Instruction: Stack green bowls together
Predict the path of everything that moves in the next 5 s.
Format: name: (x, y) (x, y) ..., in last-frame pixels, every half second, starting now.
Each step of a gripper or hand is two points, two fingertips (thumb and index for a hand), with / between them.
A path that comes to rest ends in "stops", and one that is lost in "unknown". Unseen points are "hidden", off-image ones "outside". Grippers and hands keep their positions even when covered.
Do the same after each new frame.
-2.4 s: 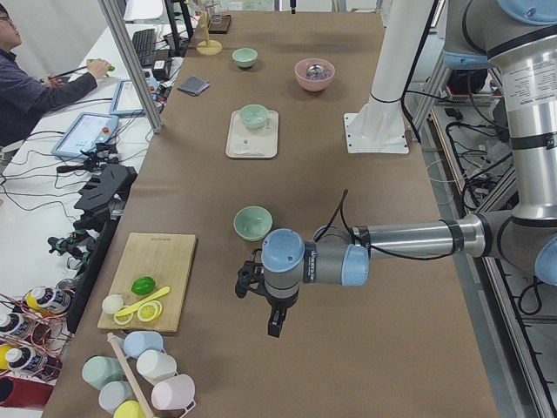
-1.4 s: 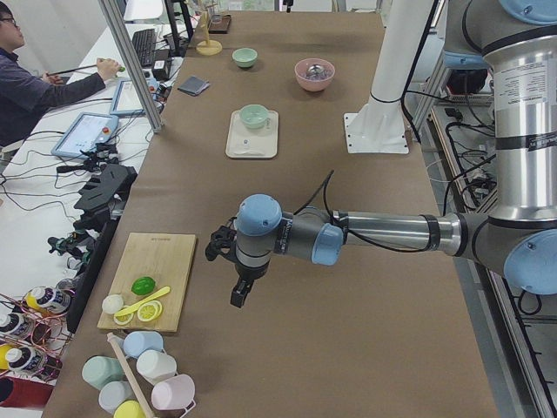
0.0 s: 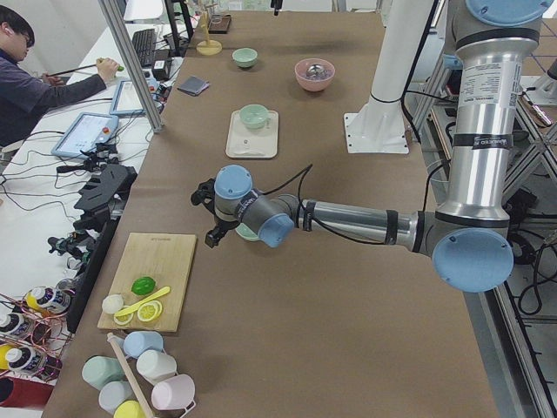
green bowl: (252, 223) (252, 223) (252, 223) (253, 223) (253, 222) hidden hidden hidden hidden (256, 106) (255, 108)
hand on the right: (114, 64)/(119, 67) (114, 64)/(119, 67) (114, 64)/(119, 67) (107, 64)/(112, 67) (79, 67)/(84, 71) outside outside outside outside outside outside
hand on the left: (46, 75)/(60, 78) (46, 75)/(59, 79) (47, 75)/(60, 79) (47, 75)/(60, 79) outside outside (60, 83)/(67, 83) stops
robot's left gripper: (215, 243)/(235, 224) (234, 242)/(245, 221) (242, 243)/(249, 228) (246, 244)/(250, 236) (247, 238)/(247, 237) (248, 211)/(248, 210) (249, 169)/(250, 168) (259, 139)/(259, 138) (259, 121)/(260, 121) (255, 118)/(255, 117) (253, 119)/(253, 119)
robot's right gripper: (276, 16)/(272, 8) (275, 26)/(274, 18) stops

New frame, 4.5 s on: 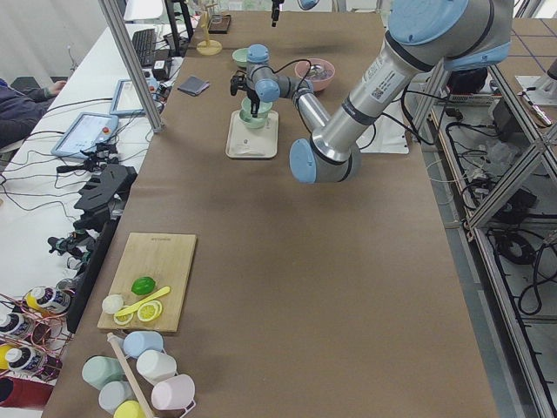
robot's left gripper: (255, 117)/(255, 117) (253, 119)/(253, 119) (251, 121)/(251, 120) (251, 122)/(251, 121) (251, 123)/(251, 123) (251, 123)/(251, 122) (250, 125)/(252, 114) (248, 124)/(251, 109) (243, 138)/(249, 122) (224, 175)/(236, 158) (224, 208)/(237, 188)
robot's right gripper: (274, 27)/(273, 19) (274, 27)/(273, 19) (273, 27)/(273, 19) (273, 27)/(273, 19) (273, 27)/(273, 19) (273, 27)/(273, 19) (274, 27)/(273, 19) (274, 28)/(273, 20) (270, 30)/(269, 23) (254, 38)/(254, 30) (247, 52)/(248, 44)

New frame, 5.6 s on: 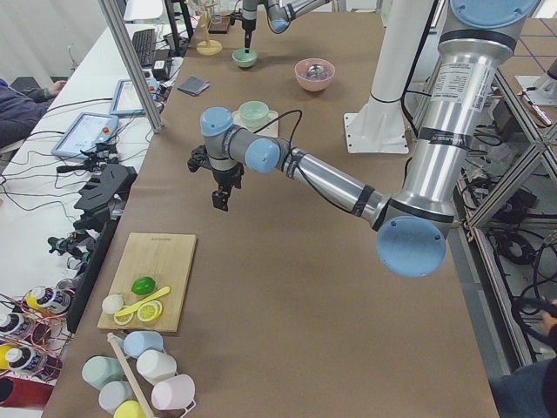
green bowl: (245, 57) (246, 57) (245, 58) (243, 61) (241, 72) (240, 83) (244, 96) (248, 104) (250, 105) stops
robot's left gripper: (225, 210)/(238, 190) (225, 210)/(238, 190) (226, 212)/(238, 192) (224, 231)/(236, 209) (207, 283)/(223, 258) (203, 305)/(220, 277) (205, 308)/(222, 280) stops
robot's right gripper: (248, 54)/(249, 48) (249, 53)/(249, 50) (249, 52)/(249, 52) (243, 52)/(244, 52) (244, 54)/(244, 53) (247, 74)/(247, 74) (254, 93)/(254, 93) (260, 101)/(261, 101) stops

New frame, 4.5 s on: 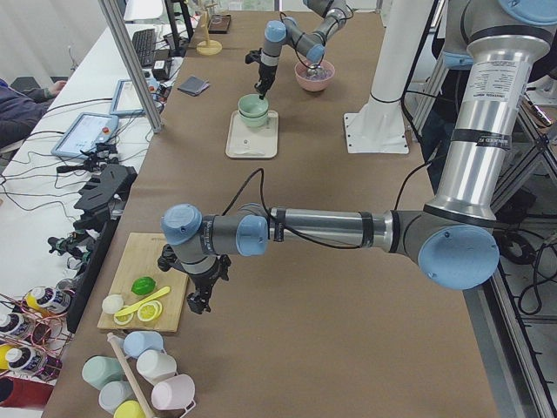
robot's left gripper: (208, 309)/(225, 281) (208, 309)/(225, 281) (208, 309)/(225, 281) (208, 309)/(225, 281) (208, 309)/(225, 281) (208, 309)/(225, 281) (208, 309)/(225, 281) (213, 312)/(229, 284) (223, 309)/(239, 281) (237, 310)/(252, 281) (243, 314)/(258, 285)
robot's right gripper: (263, 101)/(264, 100) (263, 101)/(263, 101) (263, 101)/(263, 101) (263, 102)/(263, 101) (263, 102)/(263, 102) (263, 103)/(264, 102) (263, 103)/(264, 102) (254, 99)/(261, 92) (243, 75)/(250, 66) (249, 37)/(251, 27) (272, 10)/(271, 0)

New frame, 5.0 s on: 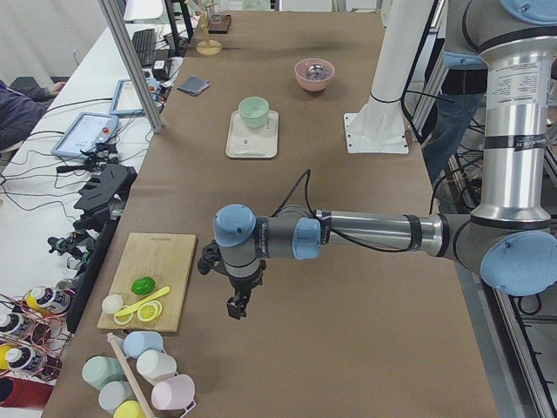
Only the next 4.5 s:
robot's right gripper: (273, 9)/outside (289, 8)/outside (290, 9)/outside (291, 10)/(291, 1) stops

